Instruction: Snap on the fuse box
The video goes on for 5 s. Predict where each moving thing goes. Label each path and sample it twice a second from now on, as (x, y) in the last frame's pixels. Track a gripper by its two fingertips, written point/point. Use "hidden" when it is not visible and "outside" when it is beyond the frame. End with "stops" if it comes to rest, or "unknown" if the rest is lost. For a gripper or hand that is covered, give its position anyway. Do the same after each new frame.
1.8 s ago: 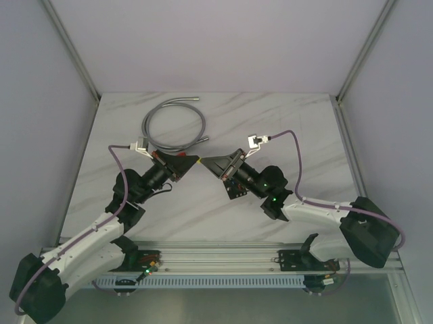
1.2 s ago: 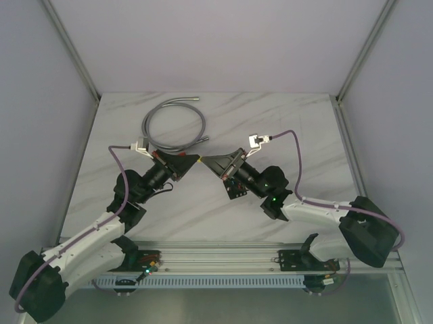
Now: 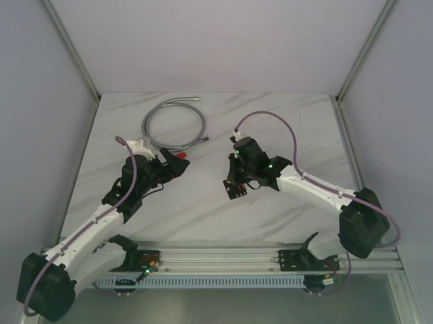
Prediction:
small yellow fuse: (231, 182) (235, 188) (235, 188) (235, 188) (235, 189) (235, 189) (235, 190) hidden hidden hidden hidden
robot's left gripper: (173, 167)/(188, 161) (166, 171)/(182, 163) stops
robot's right gripper: (229, 178)/(230, 178) (235, 187)/(236, 187) (235, 187)/(236, 187) (235, 187)/(236, 187) (235, 187)/(236, 186) (235, 188)/(236, 187) (234, 191)/(237, 189) (233, 189)/(236, 188) (235, 190)/(235, 189) stops

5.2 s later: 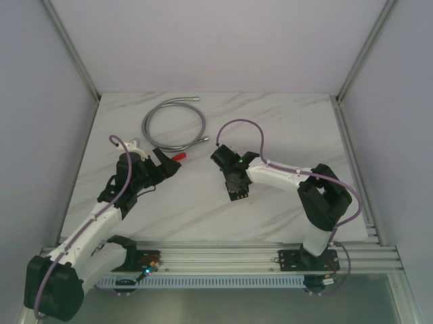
clear plastic fuse box cover: hidden hidden hidden hidden hidden hidden hidden hidden (265, 165) (265, 166) (270, 172)
robot's right gripper: (237, 191)/(238, 190) (233, 187)/(235, 186) (234, 183)/(236, 182) (232, 180)/(234, 179) (233, 177)/(234, 177) (234, 178)/(234, 178) (234, 179)/(234, 179) (230, 174)/(233, 174) (247, 158)/(268, 155) (260, 157)/(281, 156) (264, 169)/(286, 169)

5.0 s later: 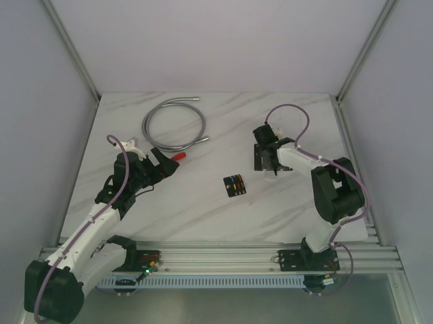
clear plastic fuse box cover: (270, 173) (270, 173) (261, 173) (243, 177) (239, 183) (237, 184) stops
robot's left gripper: (161, 172)/(177, 163) (161, 172)/(177, 163) (161, 172)/(177, 163) (162, 172)/(178, 163) (163, 173)/(179, 165) (164, 174)/(180, 165) (167, 174)/(182, 165) (191, 172)/(204, 167) (219, 173)/(229, 171) (227, 180)/(233, 179) (228, 179)/(232, 179)
robot's right gripper: (263, 169)/(285, 169) (264, 167)/(279, 168) (261, 168)/(273, 169) (235, 172)/(247, 170) (232, 179)/(244, 176) (231, 180)/(243, 177) (230, 180)/(244, 177) (242, 179)/(251, 178) (242, 180)/(247, 180) (240, 182)/(243, 182) (240, 182)/(242, 182)

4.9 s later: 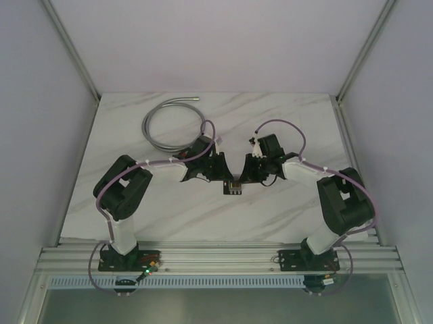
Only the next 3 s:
robot's left gripper: (228, 179)/(232, 179) (223, 181)/(227, 181) (214, 179)/(225, 178) (154, 165)/(172, 156) (112, 172)/(131, 160) (119, 163)/(141, 158) (122, 160)/(144, 156)
robot's right gripper: (240, 182)/(242, 182) (235, 183)/(238, 183) (232, 180)/(242, 180) (271, 159)/(293, 163) (294, 154)/(316, 161) (297, 159)/(320, 165) (296, 155)/(318, 158)

